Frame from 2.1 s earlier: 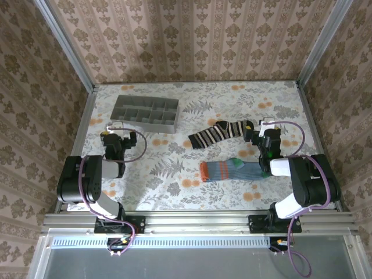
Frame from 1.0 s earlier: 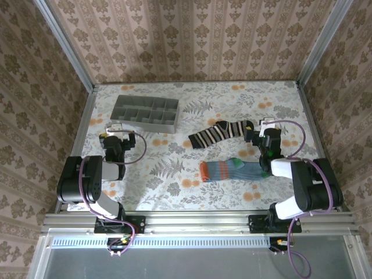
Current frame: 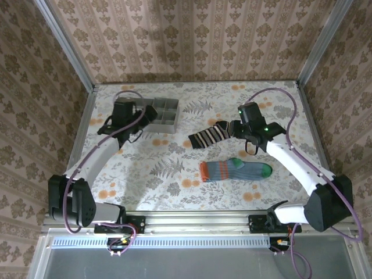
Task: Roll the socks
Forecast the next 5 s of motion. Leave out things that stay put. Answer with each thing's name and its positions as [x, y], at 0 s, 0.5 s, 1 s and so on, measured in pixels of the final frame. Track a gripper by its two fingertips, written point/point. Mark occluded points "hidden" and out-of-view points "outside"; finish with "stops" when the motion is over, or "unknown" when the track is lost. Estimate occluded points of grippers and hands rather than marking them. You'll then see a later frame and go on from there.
black and white striped sock: [221, 133] [221, 133] [220, 133] [209, 139] [196, 145] [190, 148] [190, 149] [186, 154] stops
blue sock with orange cuff: [235, 170] [235, 170] [237, 169] [240, 165] stops
robot's left gripper: [141, 122]/[153, 113] [183, 135]/[188, 133] [205, 134]/[209, 134] [187, 150]/[189, 149] [179, 159]/[181, 157] [175, 146]/[177, 145] [179, 171]/[181, 170] [183, 180]/[184, 179] [156, 161]/[158, 159] [161, 176]/[163, 174] [162, 177]/[164, 175]
robot's right gripper: [234, 127]/[243, 128] [229, 166]/[233, 167] [236, 166]/[239, 168] [239, 157]/[243, 159] [217, 143]/[223, 144] [202, 142]/[206, 143] [193, 142]/[197, 143] [188, 149]/[194, 148] [185, 183]/[190, 170] [189, 191]/[189, 180] [184, 185]/[184, 185]

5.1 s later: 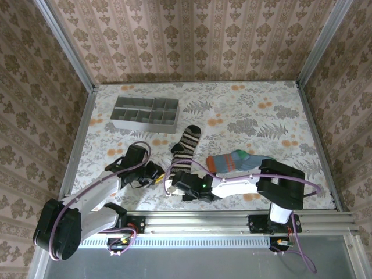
robot's left gripper: [162, 177]/[164, 174] [162, 177]/[164, 174] [163, 178]/[166, 175] [167, 181]/[172, 175] [169, 183]/[172, 177] [174, 178]/[174, 178] [169, 181]/[169, 181] [168, 180]/[168, 180] [160, 181]/[163, 175] [161, 180]/[164, 174] [170, 176]/[172, 171]
robot's right gripper: [182, 185]/[182, 184] [181, 183]/[181, 183] [182, 181]/[182, 181] [181, 181]/[182, 180] [182, 180]/[182, 180] [183, 182]/[185, 179] [184, 190]/[184, 181] [178, 183]/[178, 180] [177, 179]/[177, 179] [178, 177]/[178, 177] [179, 177]/[179, 176]

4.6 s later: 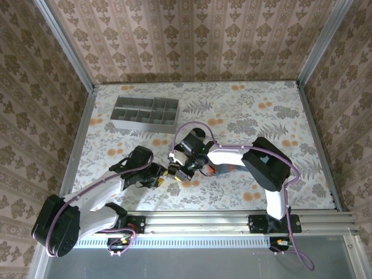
robot's left gripper: [163, 179]/[166, 173] [170, 177]/[173, 171] [167, 178]/[170, 171] [172, 174]/[172, 174] [171, 179]/[171, 179] [171, 179]/[171, 179] [171, 179]/[171, 179] [172, 179]/[172, 179] [172, 179]/[172, 179] [168, 180]/[171, 171] [168, 178]/[172, 171]
robot's right gripper: [178, 177]/[178, 177] [179, 177]/[179, 177] [180, 177]/[180, 177] [180, 178]/[180, 177] [183, 185]/[185, 176] [182, 183]/[183, 176] [182, 182]/[184, 174] [178, 182]/[181, 175] [179, 178]/[179, 177] [182, 177]/[182, 177] [182, 176]/[183, 175]

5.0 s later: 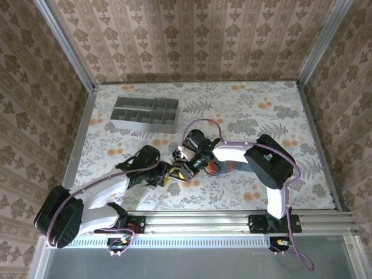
robot's left gripper: [168, 178]/[172, 170] [172, 178]/[175, 172] [172, 178]/[175, 173] [176, 175]/[176, 175] [174, 179]/[174, 179] [174, 179]/[174, 179] [173, 179]/[173, 178] [164, 180]/[168, 172] [166, 177]/[170, 169] [172, 176]/[176, 169] [176, 175]/[177, 173]
robot's right gripper: [182, 176]/[183, 175] [183, 175]/[183, 175] [183, 175]/[183, 175] [185, 174]/[188, 173] [187, 185]/[190, 176] [185, 187]/[185, 178] [184, 179]/[184, 178] stops

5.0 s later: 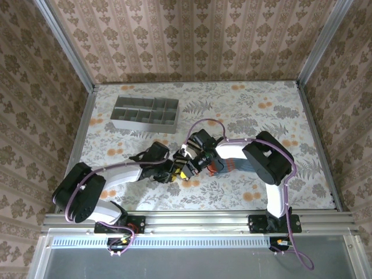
black and white striped sock: [187, 155] [183, 158] [178, 161] [177, 161] [176, 160] [176, 160] [177, 160] [177, 159] [177, 159] [177, 159] [173, 157]
robot's left gripper: [176, 176]/[178, 172] [167, 185]/[167, 184] [166, 185]/[166, 185] [166, 185]/[166, 184] [158, 181]/[161, 171] [154, 177]/[157, 167] [163, 180]/[167, 170] [167, 179]/[168, 175] [165, 180]/[165, 179] [165, 179]/[165, 179] [160, 180]/[162, 175]
robot's right gripper: [184, 176]/[184, 176] [186, 191]/[189, 180] [180, 191]/[180, 181] [175, 185]/[175, 182] [176, 181]/[176, 181] [178, 180]/[178, 180] [178, 178]/[178, 178] [178, 178]/[178, 178] [186, 193]/[189, 179] [177, 188]/[176, 177] [172, 177]/[172, 177]

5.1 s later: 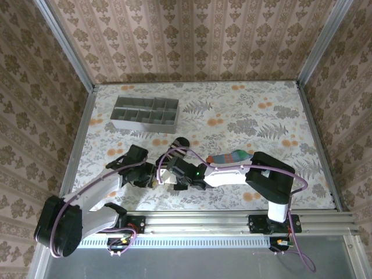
black and white striped sock: [172, 157] [172, 157] [174, 157] [175, 159] [175, 160] [175, 159] [172, 158] [172, 158] [174, 158] [176, 159] [179, 162]
robot's left gripper: [155, 181]/[157, 173] [148, 182]/[151, 173] [159, 178]/[163, 167] [165, 173]/[165, 173] [163, 178]/[163, 178] [164, 178]/[164, 178] [156, 182]/[159, 172] [150, 182]/[151, 171] [160, 179]/[163, 170] [164, 175]/[166, 171] [166, 180]/[166, 179]
robot's right gripper: [173, 177]/[173, 177] [173, 175]/[173, 175] [174, 174]/[174, 174] [175, 175]/[176, 173] [175, 184]/[175, 172] [169, 179]/[169, 173] [169, 175]/[169, 174] [169, 174]/[169, 173] [170, 173]/[170, 173] [170, 172]/[171, 172] [175, 185]/[177, 175]

